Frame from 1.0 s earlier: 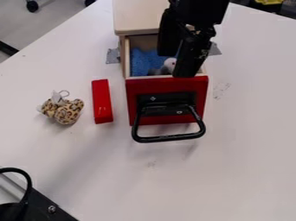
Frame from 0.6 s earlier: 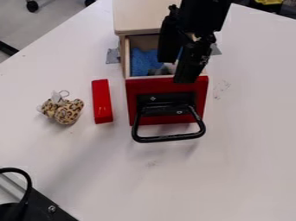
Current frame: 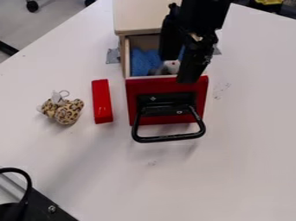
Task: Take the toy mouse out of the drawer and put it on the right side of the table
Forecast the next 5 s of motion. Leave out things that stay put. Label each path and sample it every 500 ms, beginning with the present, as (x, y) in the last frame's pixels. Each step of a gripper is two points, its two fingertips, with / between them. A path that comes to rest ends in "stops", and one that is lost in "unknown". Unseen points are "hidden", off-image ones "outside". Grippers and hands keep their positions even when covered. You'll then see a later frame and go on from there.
grey plush toy mouse: (170, 72) (170, 72) (170, 72) (170, 72) (170, 72) (170, 72) (170, 72) (170, 72) (170, 72) (171, 73) (170, 48)
black robot gripper: (168, 58)/(186, 81) (165, 47)/(185, 66) (160, 45)/(180, 63) (161, 49)/(180, 67) (162, 52)/(179, 71) (164, 56)/(179, 72) (170, 58)/(177, 66) (174, 59)/(180, 65) (171, 61)/(181, 70) (168, 63)/(180, 75) (169, 36)/(179, 48)

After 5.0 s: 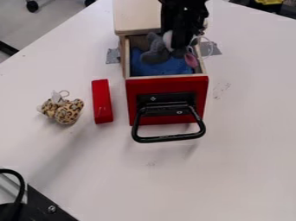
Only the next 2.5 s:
grey plush toy mouse: (170, 48) (204, 64) (240, 99) (248, 110) (253, 120) (252, 126)
black robot gripper: (169, 36)/(179, 48) (203, 57)/(212, 73) (242, 91)/(248, 109) (251, 99)/(258, 115) (253, 102)/(262, 119) (248, 96)/(260, 120)

